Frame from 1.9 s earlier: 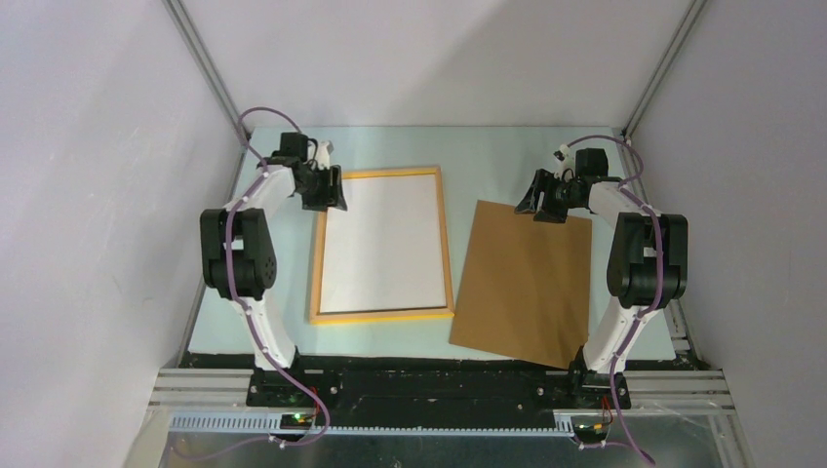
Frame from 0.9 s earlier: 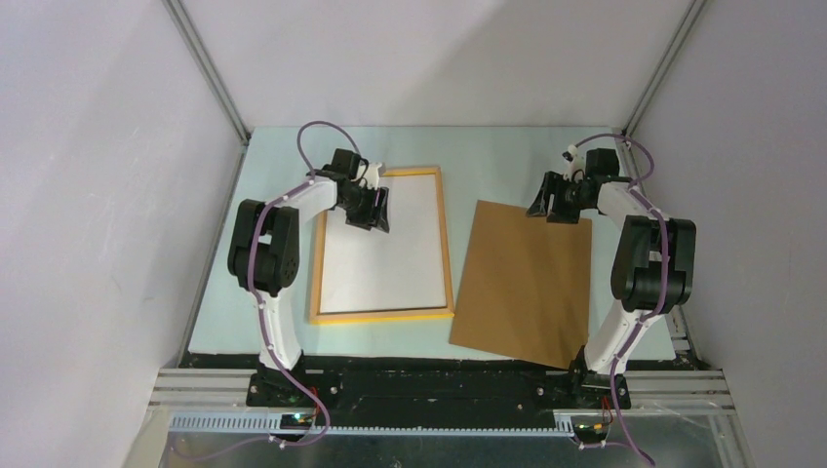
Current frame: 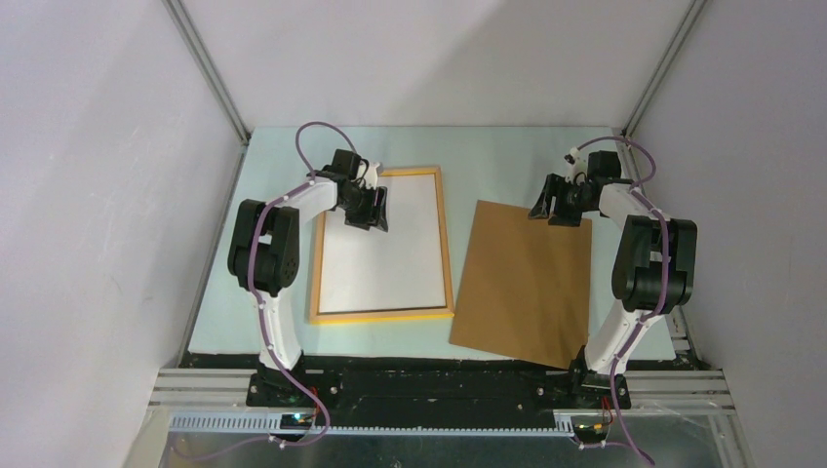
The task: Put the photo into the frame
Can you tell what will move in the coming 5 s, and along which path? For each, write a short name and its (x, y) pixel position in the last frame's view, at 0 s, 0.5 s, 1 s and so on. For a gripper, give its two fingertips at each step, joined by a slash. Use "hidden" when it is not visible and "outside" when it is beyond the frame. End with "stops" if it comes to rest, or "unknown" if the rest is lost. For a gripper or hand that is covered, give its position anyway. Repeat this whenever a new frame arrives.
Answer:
brown backing board: (526, 282) (526, 282) (526, 282) (526, 282) (526, 282) (526, 282) (526, 283) (529, 281) (536, 272) (537, 261) (526, 253)
robot's left gripper: (369, 228)/(387, 229) (368, 226)/(387, 227) (373, 210)/(395, 213) (438, 224)/(459, 235) (463, 242)/(485, 253) (460, 253)/(484, 262) (461, 259)/(485, 266) (468, 266)/(492, 271) (469, 267)/(493, 272) (468, 270)/(491, 274) (468, 264)/(488, 269)
robot's right gripper: (530, 216)/(548, 222) (535, 215)/(553, 221) (547, 231)/(567, 236) (564, 261)/(588, 264) (577, 268)/(606, 274) (576, 272)/(603, 280) (573, 267)/(597, 276) (568, 263)/(591, 271) (571, 241)/(589, 248) (570, 211)/(582, 214) (553, 209)/(557, 211)

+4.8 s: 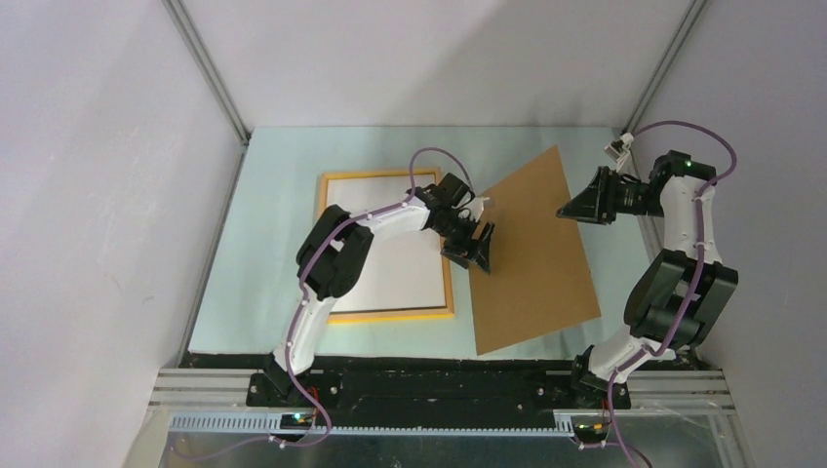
brown backing board: (531, 255) (514, 250) (500, 247) (493, 246) (487, 246) (479, 246) (467, 246) (454, 246) (437, 249) (422, 252) (413, 240)
robot's left gripper: (468, 266)/(489, 271) (462, 257)/(481, 262) (443, 237)/(462, 240) (444, 190)/(464, 188) (470, 177)/(491, 167) (476, 191)/(498, 179) (461, 201)/(485, 190) (445, 208)/(459, 203) (416, 213)/(419, 212) (398, 216)/(398, 216) (384, 215)/(384, 215)
robot's right gripper: (557, 212)/(563, 215) (538, 207)/(542, 208) (514, 202)/(518, 201) (500, 203)/(506, 199) (486, 210)/(491, 207) (480, 214)/(484, 210) (475, 222)/(477, 217) (497, 214)/(502, 214) (503, 220)/(509, 221) (505, 229)/(512, 231) (503, 230)/(509, 232)

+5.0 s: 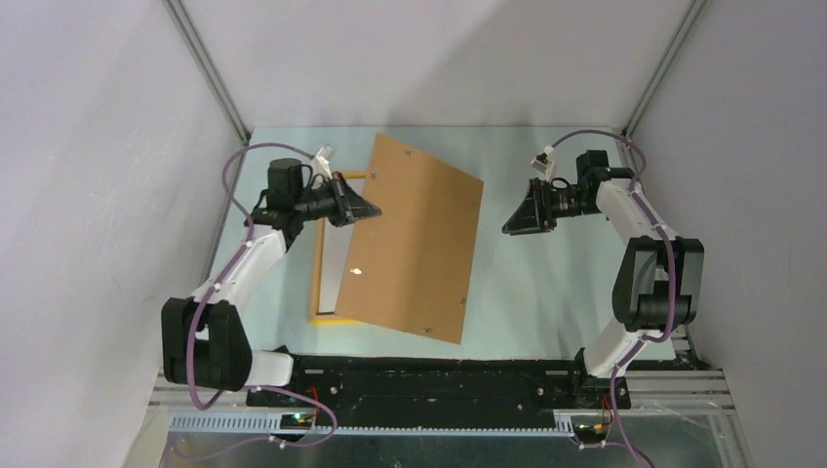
brown backing board: (412, 239) (389, 221) (374, 226) (363, 231) (357, 229) (357, 229) (357, 228) (356, 222) (368, 214) (387, 212) (394, 214)
yellow wooden picture frame: (382, 244) (382, 244) (382, 244) (382, 244) (382, 244) (382, 244) (382, 244) (384, 246) (390, 251) (402, 254) (412, 255)
white photo sheet: (382, 243) hidden (382, 243) (382, 243) (382, 243) (382, 243) (382, 243) (384, 245) (390, 249) (402, 253) (412, 253)
robot's left gripper: (380, 211)/(380, 211) (347, 197)/(347, 197) (328, 204)/(328, 204) (320, 212)/(320, 212) (314, 208)/(314, 208) (314, 207)/(314, 207) (314, 204)/(314, 204) (314, 203)/(314, 203) (319, 193)/(319, 193) (347, 192)/(347, 192) (351, 191)/(351, 191)
robot's right gripper: (503, 230)/(509, 232) (498, 224)/(507, 223) (484, 215)/(495, 214) (470, 198)/(483, 194) (463, 192)/(478, 190) (446, 225)/(462, 223) (438, 234)/(454, 231) (441, 235)/(447, 234) (450, 238)/(455, 236) (460, 238)/(464, 237) (470, 237)/(474, 237)

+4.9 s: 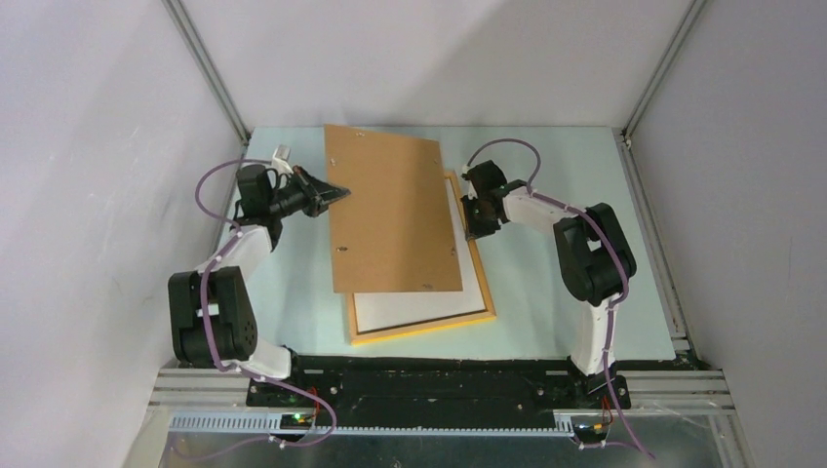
brown backing board: (393, 212) (400, 221) (406, 227) (410, 231) (415, 237) stops
robot's left gripper: (349, 191)/(349, 191) (355, 198)/(355, 198) (360, 207)/(360, 207) (364, 210)/(364, 210) (371, 216)/(371, 216) stops
robot's right gripper: (469, 237)/(474, 237) (471, 236)/(475, 236) (466, 231)/(481, 231) (492, 208)/(513, 211) (500, 212)/(519, 216) stops

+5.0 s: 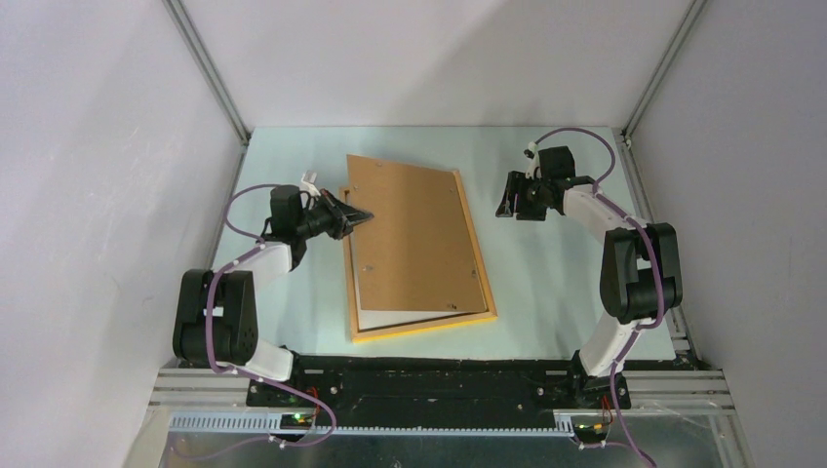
robot's left gripper: (372, 215)/(372, 215) (372, 216)/(372, 216) (373, 217)/(373, 217) (374, 218)/(374, 218) (370, 226)/(375, 216) (363, 235)/(379, 213) (363, 242)/(382, 221) (362, 238)/(382, 218) (356, 242)/(378, 223) (351, 246)/(375, 228) (352, 248)/(375, 230)

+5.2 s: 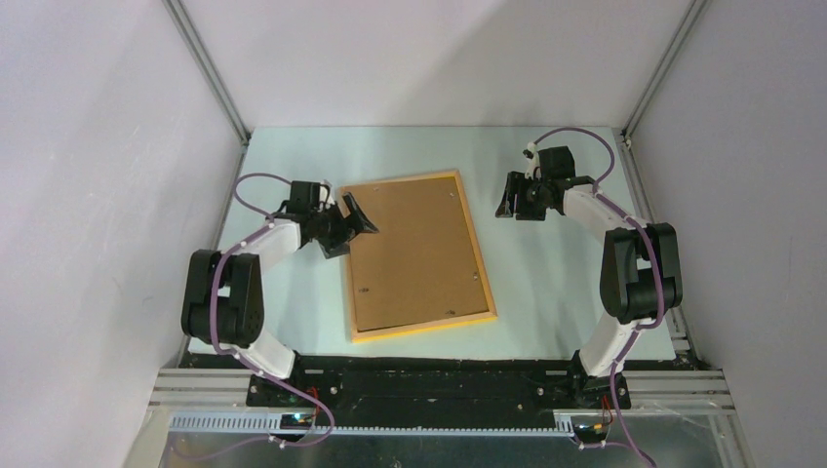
robot's left gripper: (353, 249)/(377, 231) (349, 249)/(374, 232) (338, 237)/(365, 223) (327, 220)/(358, 211) (333, 234)/(355, 230) (341, 242)/(353, 241) (346, 243)/(351, 242) stops
robot's right gripper: (498, 214)/(516, 217) (498, 214)/(516, 217) (498, 214)/(516, 217) (485, 219)/(504, 218) (469, 254)/(489, 247) (472, 258)/(490, 251) (472, 261)/(490, 254) (474, 271)/(492, 263) (470, 275)/(486, 266) stops

